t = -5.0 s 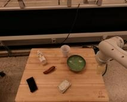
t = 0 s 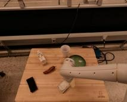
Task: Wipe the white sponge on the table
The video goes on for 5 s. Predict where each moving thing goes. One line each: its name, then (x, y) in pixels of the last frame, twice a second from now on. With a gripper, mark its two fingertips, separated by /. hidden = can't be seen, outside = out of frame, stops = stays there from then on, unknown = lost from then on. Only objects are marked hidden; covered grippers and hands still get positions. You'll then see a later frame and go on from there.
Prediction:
robot's right gripper: (72, 87)/(63, 76) (71, 86)/(61, 77) (71, 87)/(61, 77) (71, 88)/(60, 78) (71, 88)/(60, 79) stops

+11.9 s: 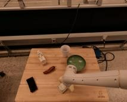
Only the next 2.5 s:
robot's right gripper: (70, 90)/(59, 80) (70, 90)/(59, 80) (71, 89)/(60, 80) (71, 89)/(61, 80) (69, 87)/(64, 83) (67, 84)/(67, 83)

